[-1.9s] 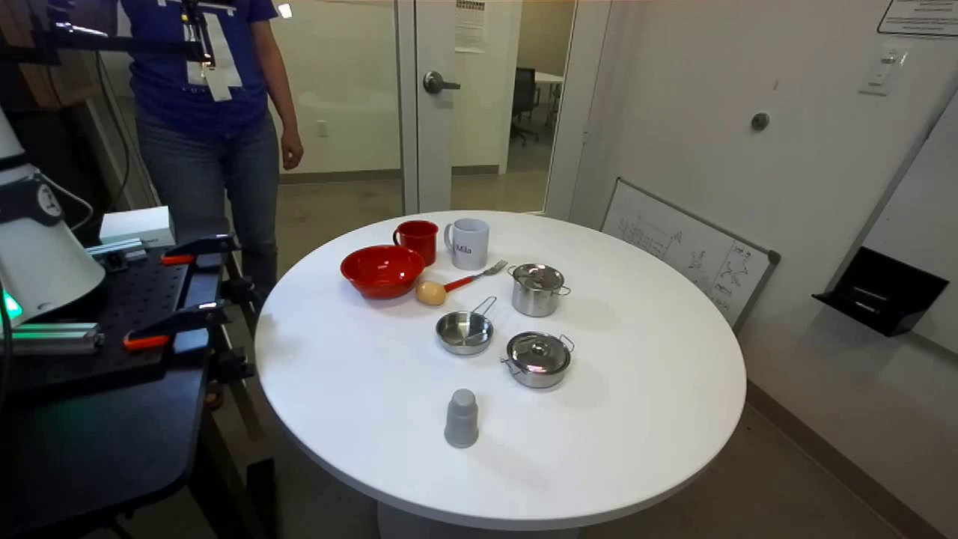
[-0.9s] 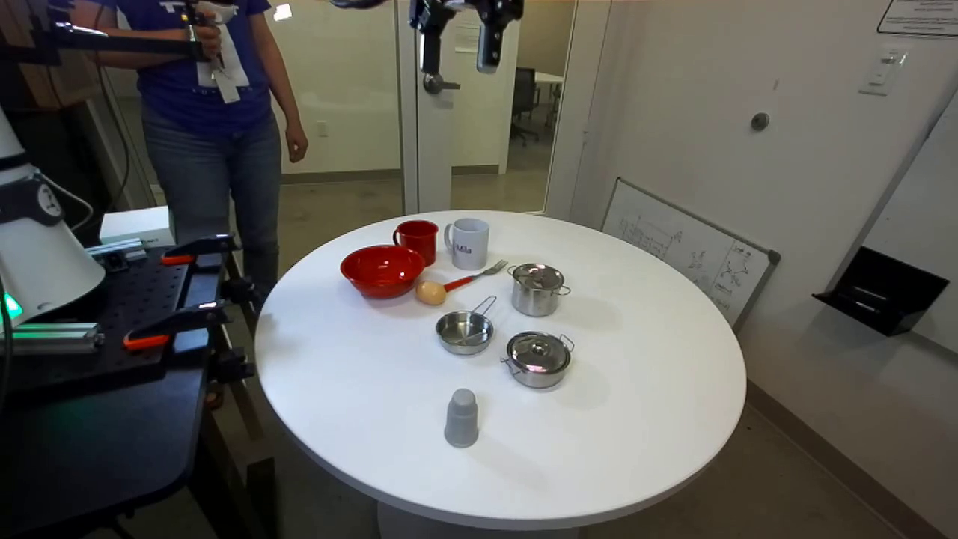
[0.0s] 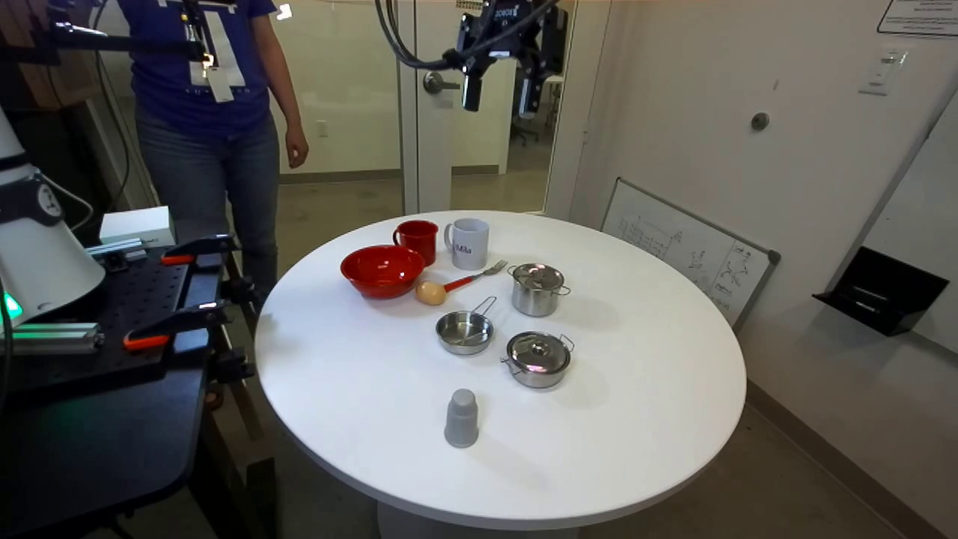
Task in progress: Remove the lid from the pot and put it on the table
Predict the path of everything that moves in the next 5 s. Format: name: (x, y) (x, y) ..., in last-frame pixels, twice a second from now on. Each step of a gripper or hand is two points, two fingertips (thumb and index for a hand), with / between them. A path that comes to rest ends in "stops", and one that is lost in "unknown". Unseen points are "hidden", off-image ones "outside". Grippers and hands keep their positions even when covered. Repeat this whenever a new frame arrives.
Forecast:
steel pot lid: (539, 277) (539, 277) (539, 277) (539, 277) (539, 277) (539, 277) (539, 277) (539, 277) (540, 277) (541, 276) (555, 265)
hand on the left: outside (156, 3)/(166, 9) (181, 18)/(192, 28) (191, 34)/(202, 46) (200, 51)/(212, 63) (205, 66)/(218, 74) (204, 69)/(217, 76) (202, 69)/(215, 75) (201, 69)/(214, 75) (197, 65)/(210, 71) (147, 4)/(156, 13)
gripper: (526, 119)/(474, 114) (537, 171)/(494, 160) (536, 205)/(500, 189) (545, 233)/(511, 214) (548, 251)/(517, 231) (546, 266)/(516, 245) (544, 275)/(515, 253) (549, 281)/(524, 261) (541, 283)/(532, 275) (538, 279)/(537, 279) (553, 267)/(552, 266)

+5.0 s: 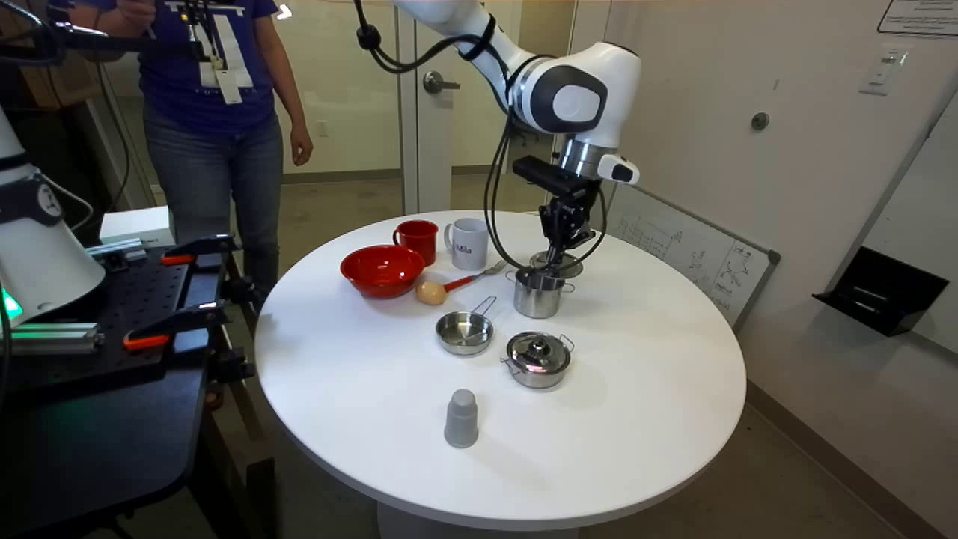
steel pot lid: (555, 265) (534, 267) (512, 269) (449, 291) (403, 299) (404, 301) (400, 336) (408, 356) (417, 371) (421, 377) (424, 380)
hand on the left: (147, 4)/(156, 13) (85, 10)/(96, 19) (24, 15)/(36, 25) (12, 19)/(23, 33) (19, 15)/(33, 27) (137, 23)/(151, 41) (146, 42)/(161, 56) (151, 56)/(167, 69) (155, 67)/(172, 79) (150, 59)/(168, 73) (130, 36)/(151, 51)
gripper: (553, 267)/(552, 266) (563, 239)/(563, 239) (510, 268)/(510, 267) (446, 288)/(447, 288) (399, 296)/(399, 296) (399, 296)/(400, 295) (395, 333)/(396, 333) (410, 352)/(411, 352) (413, 366)/(413, 365) (416, 372)/(418, 371) (407, 385)/(432, 369)

